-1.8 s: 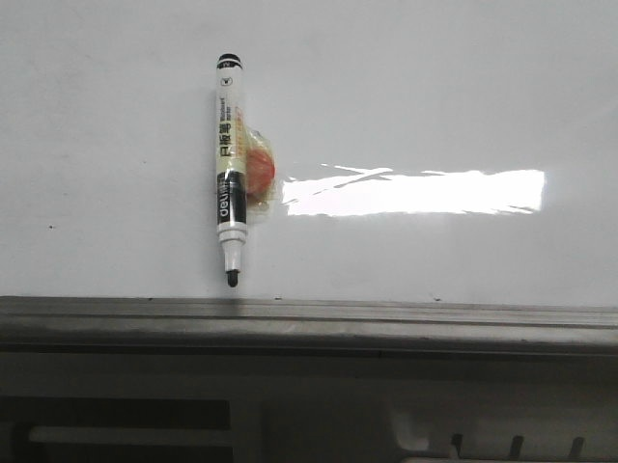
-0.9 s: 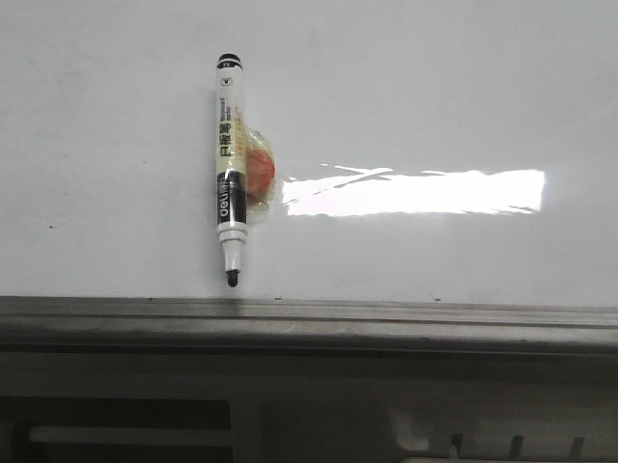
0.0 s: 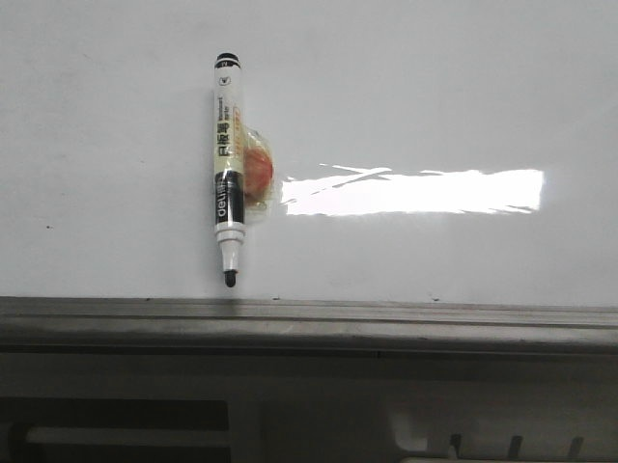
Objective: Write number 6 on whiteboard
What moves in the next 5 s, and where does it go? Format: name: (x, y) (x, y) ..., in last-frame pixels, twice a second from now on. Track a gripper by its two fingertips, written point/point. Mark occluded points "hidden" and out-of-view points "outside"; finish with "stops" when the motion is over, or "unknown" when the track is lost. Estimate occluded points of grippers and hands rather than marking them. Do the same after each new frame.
black and white marker with taped red magnet: (235, 168) (235, 168) (235, 168) (235, 168) (273, 127) (292, 111) (293, 114) (290, 126) (329, 103) (397, 52) (465, 0)
left gripper: outside outside outside (259, 201)/(182, 230) (267, 202)/(228, 199) (246, 227)/(234, 186) (230, 243)/(222, 188) (226, 256)/(219, 200) outside outside outside
right gripper: outside outside outside outside outside (531, 60)/(555, 43) (356, 84)/(393, 67) (260, 111)/(291, 95) outside outside outside

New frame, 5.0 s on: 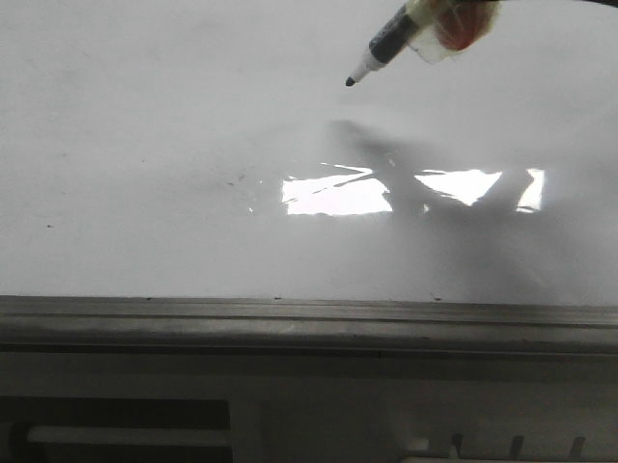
black and white marker with taped red magnet: (465, 0) (459, 86) (452, 172) (470, 113) (399, 118) (362, 165) (338, 216) (324, 219) (320, 201) (285, 172) (242, 142)
left gripper: outside outside outside outside outside outside (230, 410)/(214, 282) (283, 398)/(235, 268) (316, 377)/(246, 253) (296, 304)/(230, 224) (269, 219)/(211, 192)
right gripper: outside outside (442, 206)/(446, 174) (461, 126)/(465, 100) (385, 129)/(391, 103) (373, 169)/(370, 123) (382, 211)/(369, 141) (372, 209)/(362, 135) (366, 204)/(354, 116) outside outside

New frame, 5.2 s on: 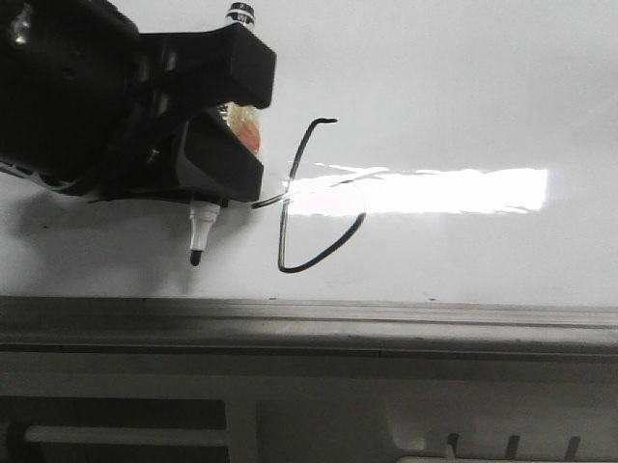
black and white marker with taped red magnet: (224, 129) (230, 142) (235, 155) (237, 160) stops
left gripper: (259, 185)/(203, 178) (264, 181)/(203, 177) (270, 177)/(203, 176) outside outside outside outside outside outside outside outside

